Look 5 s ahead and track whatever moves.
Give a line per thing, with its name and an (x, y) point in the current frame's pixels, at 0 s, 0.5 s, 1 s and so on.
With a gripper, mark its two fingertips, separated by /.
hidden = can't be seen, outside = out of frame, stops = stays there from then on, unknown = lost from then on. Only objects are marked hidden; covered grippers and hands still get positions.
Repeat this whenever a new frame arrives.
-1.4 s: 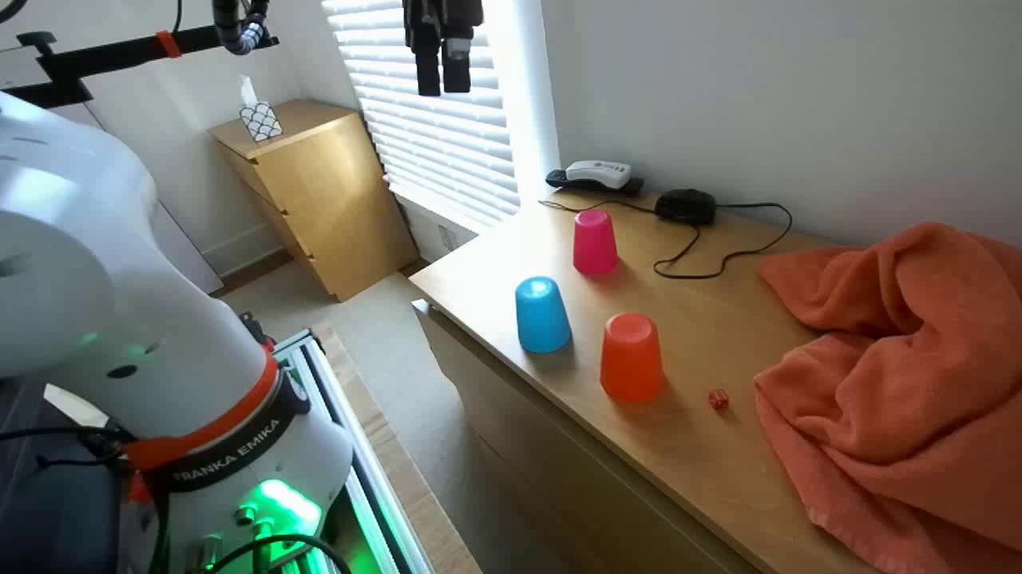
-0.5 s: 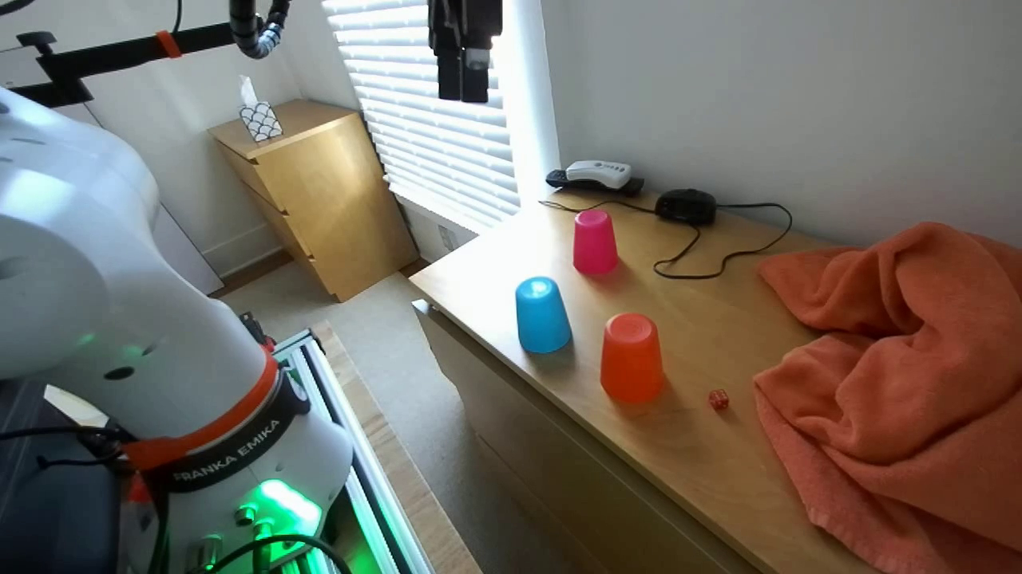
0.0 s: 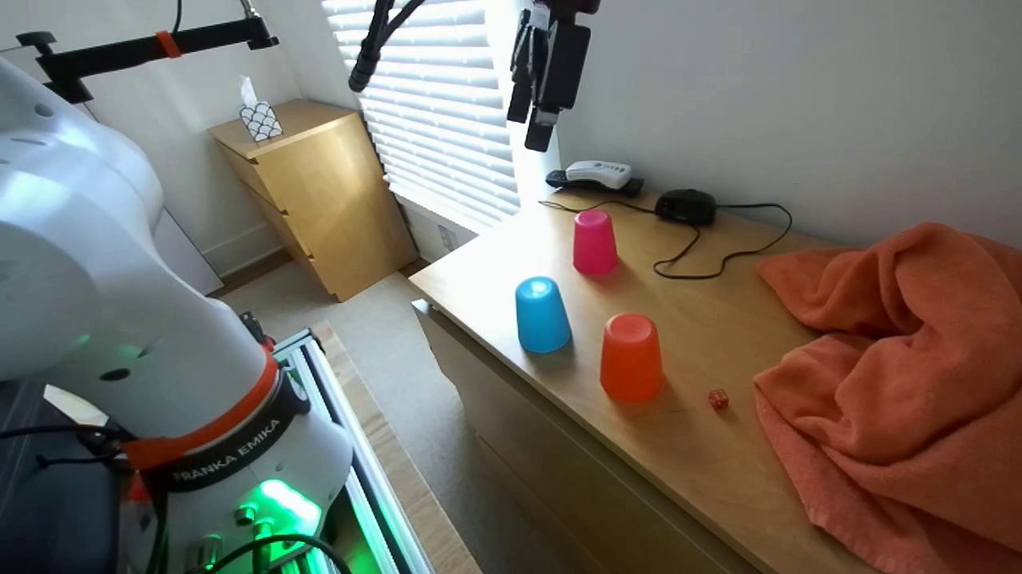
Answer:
gripper: (536, 150)/(517, 125) (535, 150)/(518, 122) (545, 200)/(544, 160) (574, 211)/(582, 170) (578, 215)/(587, 175) (598, 231)/(612, 192) (603, 239)/(617, 203) (599, 247)/(614, 214) (593, 254)/(606, 225) (591, 247)/(601, 226) (585, 231)/(596, 211)

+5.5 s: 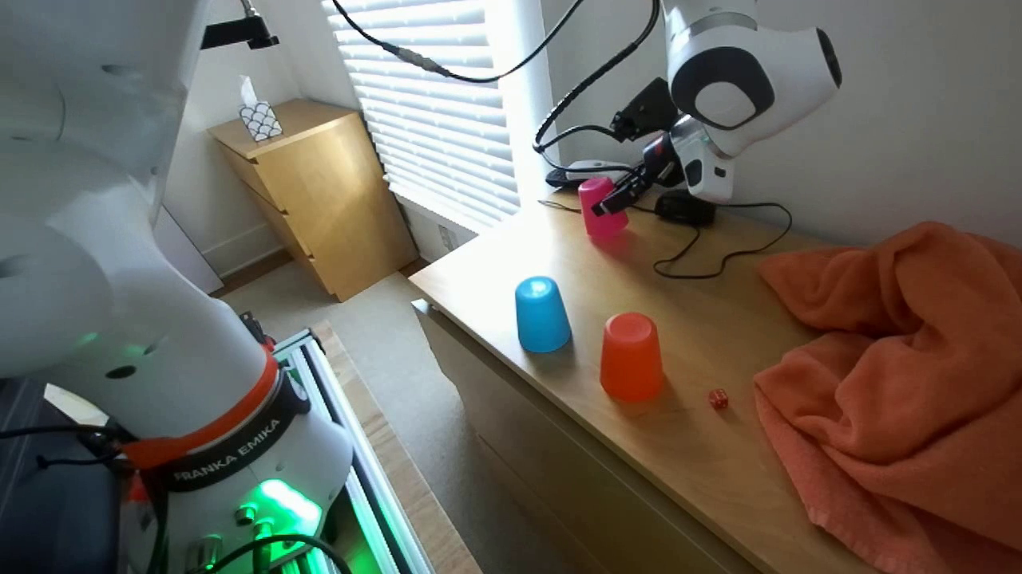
pink plastic cup: (602, 209) (593, 198) (600, 209) (608, 221) (612, 227) (614, 229) (605, 228) (612, 225) (616, 228) (634, 229) (641, 230)
gripper: (594, 214)/(609, 197) (581, 201)/(602, 186) (588, 214)/(613, 202) (591, 221)/(617, 211) (598, 225)/(623, 213) (605, 225)/(625, 212) (604, 244)/(631, 224) (610, 245)/(638, 224) (604, 239)/(640, 220) (602, 231)/(647, 217) (602, 225)/(655, 214)

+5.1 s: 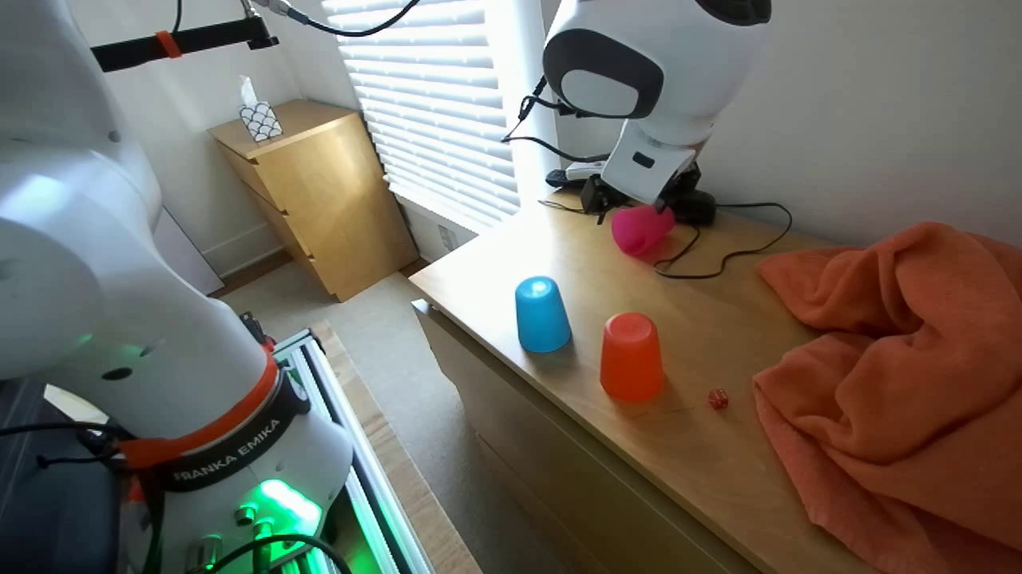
pink plastic cup: (642, 230) (636, 227) (633, 223) (634, 223) (631, 224) (623, 222) (608, 226) (599, 226) stops
gripper: (598, 221)/(652, 212) (587, 233)/(639, 218) (606, 237)/(649, 208) (602, 226)/(640, 193) (622, 223)/(642, 202) (635, 210)/(636, 209) (621, 220)/(623, 219) (611, 220)/(613, 219) (601, 221)/(622, 214) (595, 209)/(638, 196) (596, 213)/(646, 198)

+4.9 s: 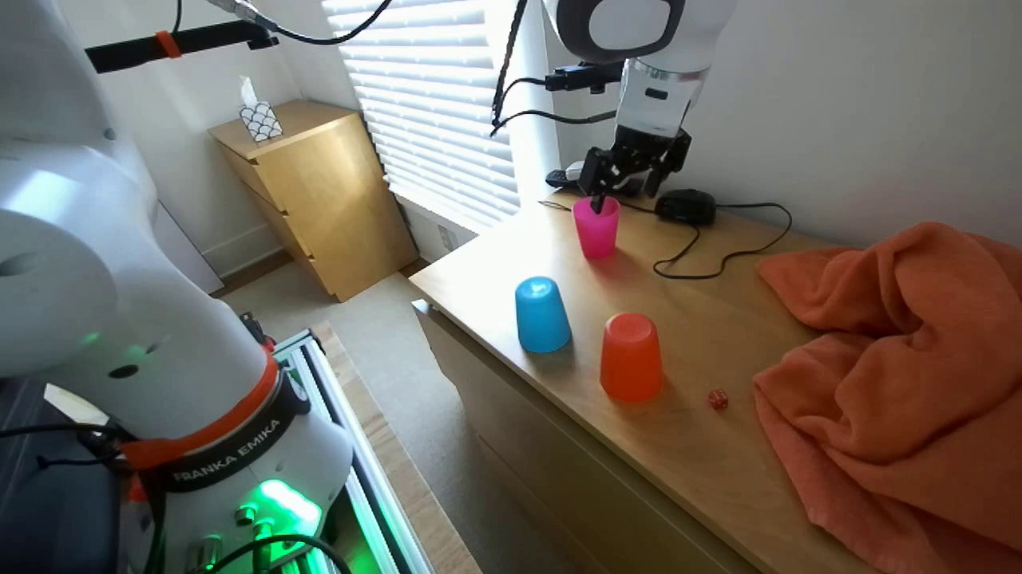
gripper: (596, 211)/(645, 197) (598, 219)/(647, 203) (581, 246)/(628, 232) (559, 271)/(599, 251) (558, 263)/(600, 238) (560, 270)/(598, 244) (554, 286)/(582, 261) (550, 304)/(571, 275) (541, 317)/(561, 286) (535, 323)/(554, 290) (536, 313)/(552, 289)

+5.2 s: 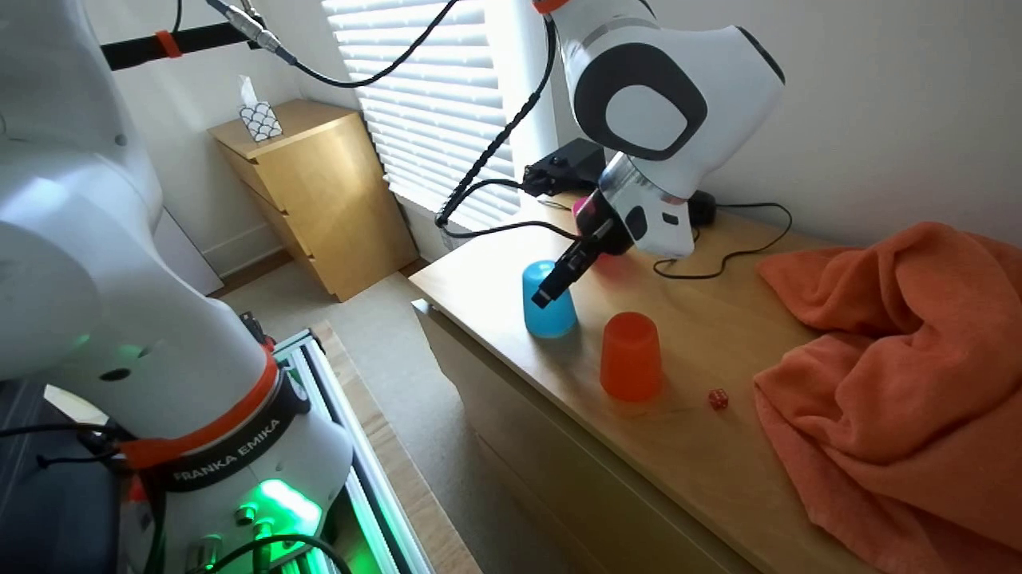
blue plastic cup: (548, 300) (577, 277) (602, 274) (625, 286) (653, 306) (653, 306) (653, 306) (649, 305) (644, 305) (632, 289) (621, 277)
gripper: (538, 305)/(556, 283) (563, 277)/(585, 260) (586, 273)/(609, 258) (591, 278)/(624, 259) (597, 287)/(624, 272) (623, 289)/(658, 265) (638, 302)/(675, 272) (637, 312)/(674, 277) (631, 308)/(655, 283) (617, 281)/(637, 259) (606, 267)/(624, 249)

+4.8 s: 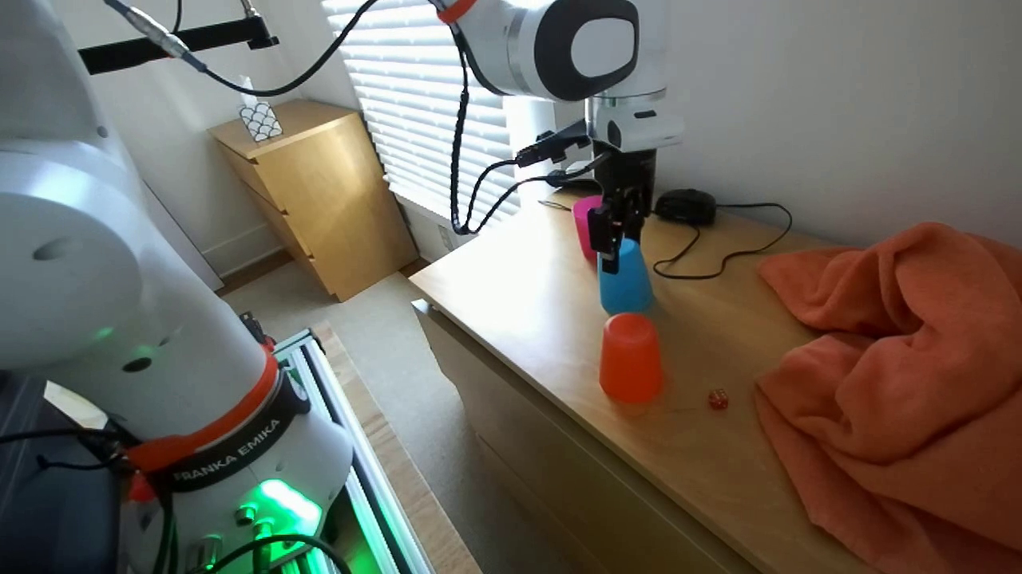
blue plastic cup: (624, 277) (616, 276) (613, 276) (612, 279) (615, 274) (602, 271) (589, 268) (594, 260) stops
gripper: (611, 271)/(629, 251) (600, 267)/(618, 249) (594, 266)/(613, 250) (592, 269)/(612, 254) (593, 270)/(617, 253) (591, 272)/(617, 254) (615, 267)/(640, 247) (616, 274)/(637, 246) (596, 275)/(619, 248) stops

